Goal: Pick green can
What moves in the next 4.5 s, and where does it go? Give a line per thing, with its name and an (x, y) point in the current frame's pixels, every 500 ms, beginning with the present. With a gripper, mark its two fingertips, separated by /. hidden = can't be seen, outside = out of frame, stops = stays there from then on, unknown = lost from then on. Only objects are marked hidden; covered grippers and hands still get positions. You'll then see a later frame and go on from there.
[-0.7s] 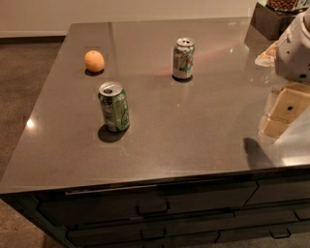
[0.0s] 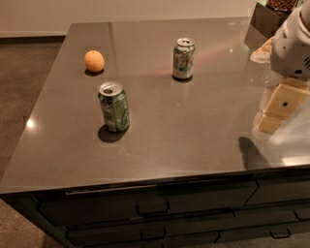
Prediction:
green soda can: (114, 107) (114, 107) (114, 107) (114, 107) (114, 107) (114, 107) (114, 107) (115, 100) (116, 93) (121, 78)
robot gripper: (260, 135)/(251, 59) (223, 126)/(216, 54) (186, 118)/(180, 49) (165, 121)/(160, 57) (144, 123)/(140, 65) (126, 125)/(123, 72) (114, 127)/(111, 79) (112, 112)/(111, 77) (110, 98)/(110, 74) (114, 83)/(114, 58)

